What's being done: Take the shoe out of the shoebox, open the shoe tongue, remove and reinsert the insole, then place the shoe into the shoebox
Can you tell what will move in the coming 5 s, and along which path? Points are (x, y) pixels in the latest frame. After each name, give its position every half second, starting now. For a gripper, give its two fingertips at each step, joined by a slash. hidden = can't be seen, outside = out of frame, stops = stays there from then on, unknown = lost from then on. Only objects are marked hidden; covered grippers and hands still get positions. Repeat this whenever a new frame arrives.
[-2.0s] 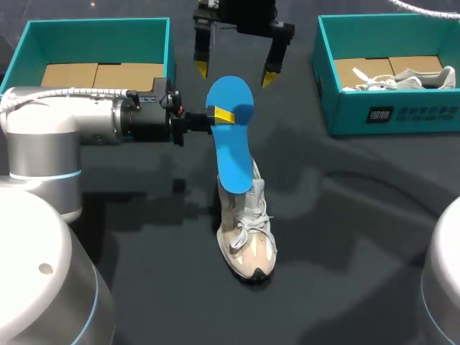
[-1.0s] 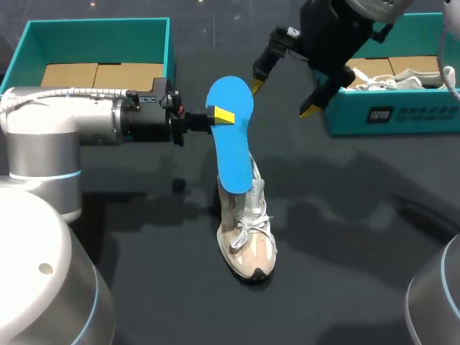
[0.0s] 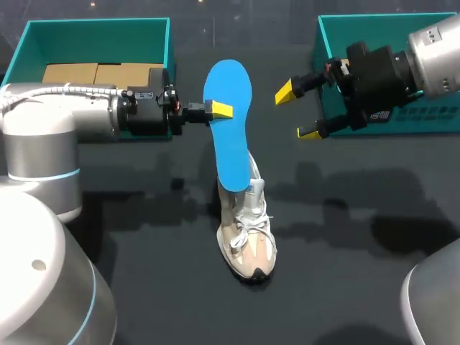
blue and black insole: (229, 123) (223, 98) (218, 77) (217, 69) (219, 79) (222, 97) (224, 102) (229, 103) (239, 103) stops
robot's left gripper: (232, 114)/(232, 113) (226, 99)/(226, 99) (222, 82)/(222, 83) (222, 80)/(222, 82) (223, 89)/(223, 91) (221, 96)/(221, 99) (221, 99)/(221, 101) (227, 101)/(227, 103) (238, 100)/(237, 101) stops
robot's right gripper: (275, 102)/(296, 132) (281, 102)/(288, 135) (282, 106)/(285, 138) (281, 107)/(283, 139) (281, 106)/(283, 139) (281, 106)/(283, 139) (281, 106)/(283, 139) (273, 106)/(275, 136) (252, 104)/(256, 132) (243, 110)/(245, 123) (238, 114)/(240, 124)

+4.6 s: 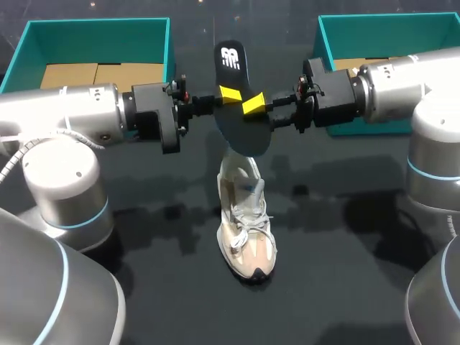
robot's left gripper: (240, 99)/(240, 100) (240, 99)/(240, 101) (238, 98)/(237, 108) (213, 91)/(202, 130) (205, 94)/(189, 135) (201, 97)/(181, 138) (195, 117)/(177, 155) (192, 123)/(180, 160) (196, 138)/(186, 171) (201, 141)/(193, 173) (209, 151)/(200, 182)
robot's right gripper: (242, 111)/(244, 123) (238, 115)/(239, 123) (239, 118)/(239, 119) (248, 119)/(248, 120) (245, 116)/(245, 118) (244, 117)/(244, 118) (243, 119)/(243, 120) (243, 121)/(243, 121) (244, 121)/(244, 122) (240, 126)/(241, 126) (236, 130)/(236, 130)

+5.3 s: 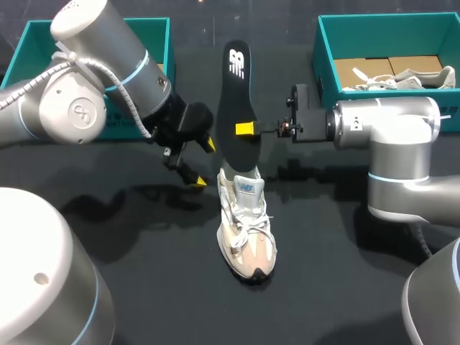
blue and black insole: (238, 110) (235, 109) (236, 109) (236, 110) (237, 113) (238, 119) (239, 132) (238, 145) (238, 155) stops
robot's right gripper: (235, 130)/(235, 131) (231, 129)/(231, 129) (232, 130)/(232, 130) (232, 133)/(232, 133) (233, 137)/(233, 136) (235, 140)/(234, 139) (236, 153)/(236, 152) (235, 165)/(235, 164) (233, 176)/(233, 175) (232, 172)/(232, 171) (230, 168)/(230, 166)

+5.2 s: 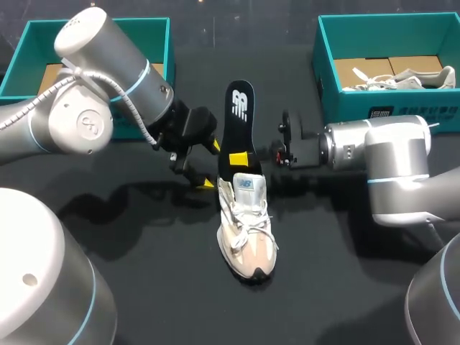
blue and black insole: (240, 152) (240, 152) (241, 168) (242, 177) (242, 177) (243, 185) (242, 192) (243, 193) (244, 199) (244, 205) (245, 205)
robot's right gripper: (229, 161)/(229, 159) (230, 149)/(230, 149) (232, 167)/(232, 167) (229, 172)/(230, 171) (230, 156)/(230, 154) (230, 161)/(230, 161) (228, 174)/(229, 173) (229, 156)/(231, 154) (229, 165)/(229, 165) (228, 174)/(229, 173) (234, 159)/(235, 159)

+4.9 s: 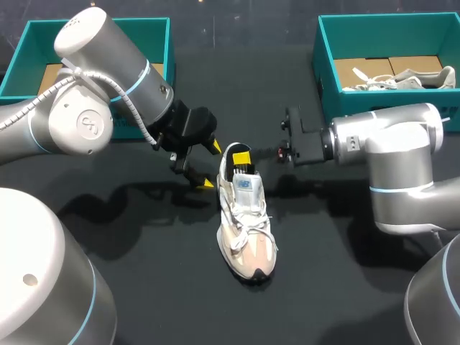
blue and black insole: (245, 203) (245, 211) stops
robot's left gripper: (216, 156)/(210, 186) (216, 156)/(210, 186) (216, 156)/(210, 186) (216, 156)/(210, 186) (216, 156)/(210, 186) (210, 151)/(202, 183) (199, 145)/(190, 177) (189, 139)/(180, 172) (176, 132)/(165, 165) (167, 128)/(155, 161) (151, 120)/(134, 152)
robot's right gripper: (233, 160)/(234, 159) (231, 174)/(231, 174) (230, 167)/(233, 164) (232, 165)/(232, 165) (228, 169)/(230, 168) (237, 163)/(241, 161) (257, 160)/(263, 159) (274, 154)/(282, 154) (284, 150)/(293, 150) (296, 141)/(306, 141) (289, 145)/(289, 145)

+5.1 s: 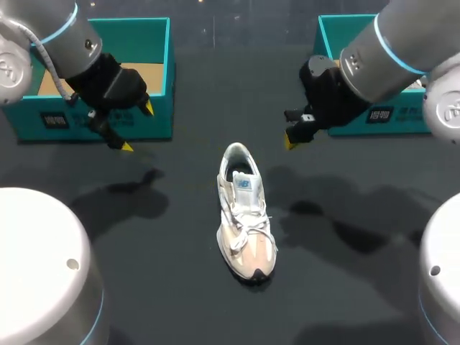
robot's left gripper: (147, 117)/(130, 149) (145, 113)/(127, 145) (118, 93)/(96, 124) stops
robot's right gripper: (285, 147)/(285, 147) (273, 148)/(273, 148) (236, 156)/(236, 156) (230, 160)/(230, 160) (221, 161)/(221, 161) (234, 172)/(234, 172) (235, 172)/(235, 172) (246, 179)/(247, 179) (244, 185)/(244, 185) (252, 178)/(252, 178) (244, 185)/(244, 185)

